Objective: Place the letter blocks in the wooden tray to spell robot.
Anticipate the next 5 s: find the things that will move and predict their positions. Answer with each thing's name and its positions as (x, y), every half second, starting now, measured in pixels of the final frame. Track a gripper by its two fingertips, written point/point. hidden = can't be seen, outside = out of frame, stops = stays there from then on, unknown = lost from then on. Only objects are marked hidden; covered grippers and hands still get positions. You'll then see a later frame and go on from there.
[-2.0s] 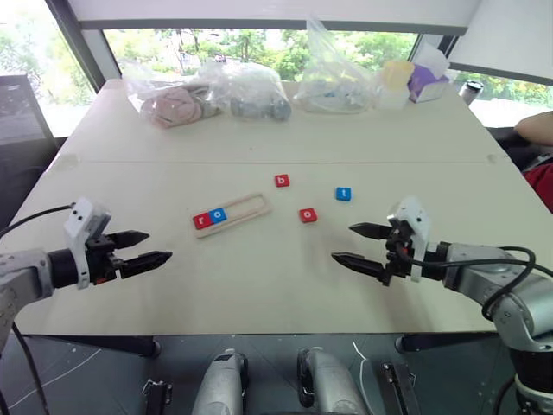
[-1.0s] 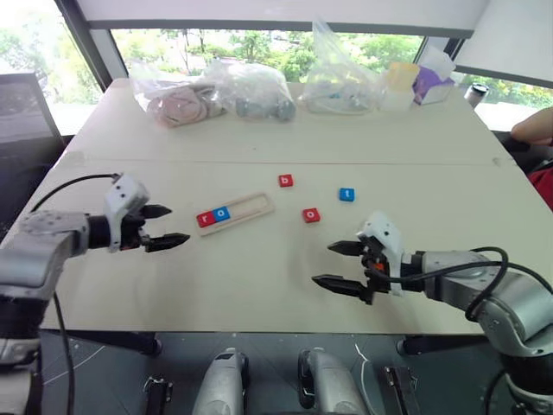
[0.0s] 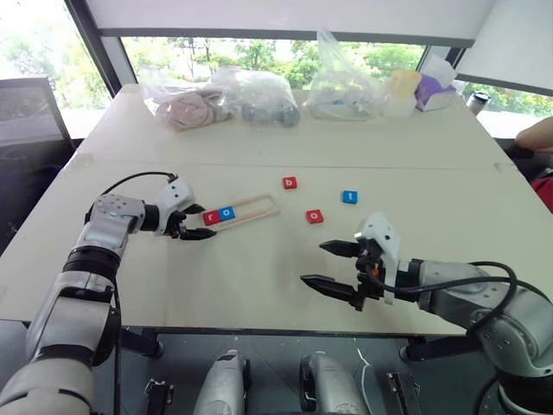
wooden tray: (240, 214) (248, 227) (255, 240) (256, 247) (253, 249) (250, 250) stops
red letter r block: (211, 218) (217, 227) (224, 236) (225, 242) (221, 243) (218, 244) stops
blue letter o block: (226, 214) (234, 225) (241, 236) (242, 243) (239, 244) (236, 245) stops
red letter b block: (289, 182) (286, 182) (282, 182) (277, 181) (273, 181) (269, 181) (276, 169) (359, 219) (333, 234) stops
red letter o block: (314, 216) (311, 216) (308, 215) (303, 214) hidden hidden (298, 214) stops
blue letter t block: (349, 197) (346, 196) (342, 195) (337, 194) (334, 193) (331, 193) (334, 190) (331, 194) stops
left gripper: (206, 210)/(217, 233) (211, 218)/(217, 245) (216, 226)/(217, 257) (201, 232)/(201, 264) (181, 209)/(190, 237) (160, 186)/(178, 210) (176, 184)/(194, 207) (222, 205)/(233, 237) (219, 217)/(228, 251) (214, 216)/(223, 249) (222, 238)/(219, 282)
right gripper: (319, 246)/(300, 277) (324, 240)/(304, 268) (329, 234)/(308, 260) (330, 208)/(307, 227) (305, 195)/(287, 208) (280, 182)/(267, 189) (283, 167)/(270, 172) (365, 219)/(351, 224) (340, 233)/(325, 239) (353, 216)/(321, 221) (356, 220)/(343, 251)

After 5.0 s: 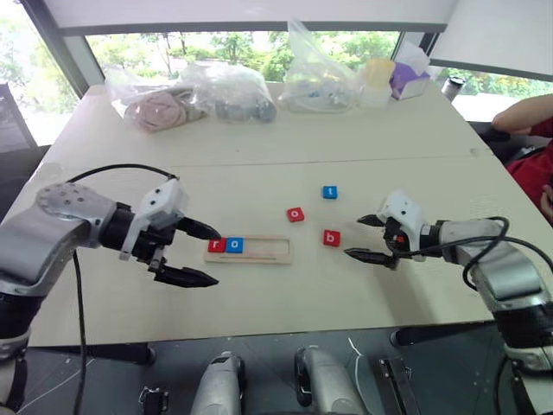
red letter b block: (332, 238) (332, 238) (317, 235) (275, 236) (257, 237) (254, 241) stops
red letter o block: (296, 214) (297, 214) (296, 214) hidden hidden hidden (296, 214) (295, 213) (299, 209) (329, 224) (330, 238)
left gripper: (222, 238)/(219, 282) (218, 235)/(217, 276) (204, 235)/(207, 273) (184, 233)/(191, 270) (176, 235)/(185, 270) (180, 234)/(189, 268) (187, 216)/(198, 250) (200, 188)/(215, 220) (198, 201)/(212, 230) (213, 207)/(223, 240) (216, 209)/(224, 242)
right gripper: (356, 220)/(343, 251) (344, 227)/(334, 248) (321, 227)/(316, 244) (279, 227)/(275, 245) (261, 227)/(257, 246) (258, 229)/(254, 252) (274, 220)/(263, 247) (306, 205)/(283, 221) (305, 203)/(291, 213) (335, 220)/(319, 225) (340, 226)/(321, 235)

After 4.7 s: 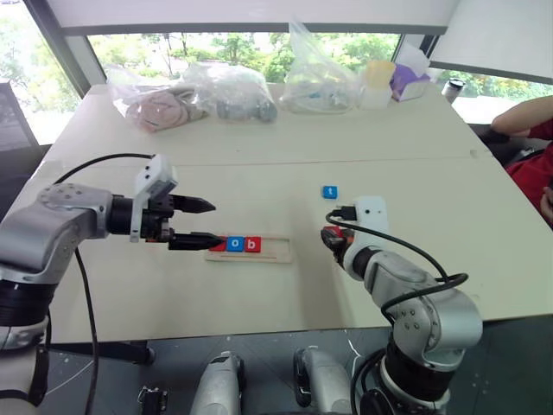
red letter o block: (333, 233) (327, 241) (322, 249) (322, 247) (322, 246) (286, 246) (272, 246) (272, 245) stops
left gripper: (216, 208)/(225, 241) (216, 209)/(223, 242) (215, 210)/(222, 243) (216, 215)/(222, 250) (218, 220)/(223, 256) (205, 229)/(212, 265) (201, 233)/(209, 268) (202, 233)/(211, 267) (203, 233)/(213, 267) (205, 207)/(217, 240) (207, 181)/(222, 213)
right gripper: (340, 229)/(322, 233) (340, 224)/(320, 236) (341, 219)/(317, 240) (332, 234)/(318, 254) (330, 239)/(318, 253) (291, 237)/(284, 255) (276, 236)/(271, 256) (276, 235)/(272, 256) (274, 226)/(267, 262) (298, 203)/(283, 228) (322, 180)/(298, 194)

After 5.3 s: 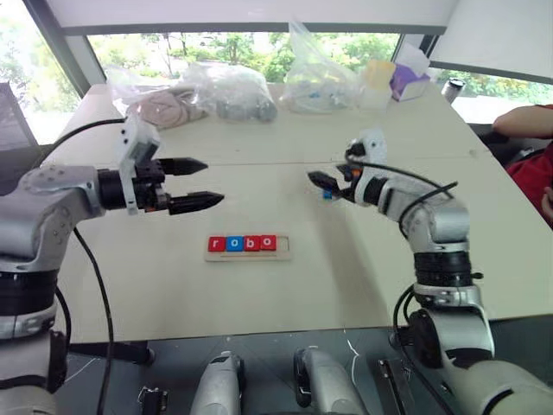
blue letter t block: (329, 193) (326, 191) (323, 190) (320, 188) (329, 227) (328, 239) (327, 242) (320, 243) (306, 245) (291, 246) (286, 246)
left gripper: (208, 166)/(225, 196) (207, 187)/(223, 216) (205, 200)/(220, 229) (207, 199)/(223, 229) (220, 207)/(231, 239) (227, 212)/(233, 248) (235, 217)/(234, 259) (237, 223)/(236, 264) (223, 226)/(225, 265) (209, 229)/(214, 265) (206, 227)/(213, 263)
right gripper: (337, 166)/(308, 174) (338, 179)/(310, 182) (333, 189)/(312, 195) (328, 188)/(312, 193) (338, 226)/(321, 229) (341, 233)/(324, 246) (345, 230)/(328, 254) (336, 229)/(322, 256) (317, 232)/(310, 255) (298, 235)/(297, 255) (291, 235)/(291, 254)

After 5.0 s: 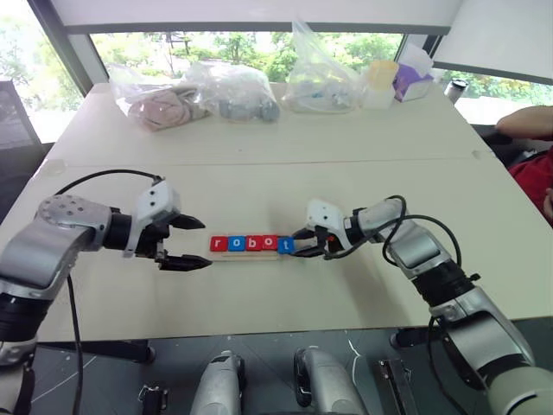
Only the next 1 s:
right gripper: (291, 235)/(291, 254) (287, 232)/(286, 250) (286, 220)/(283, 253)

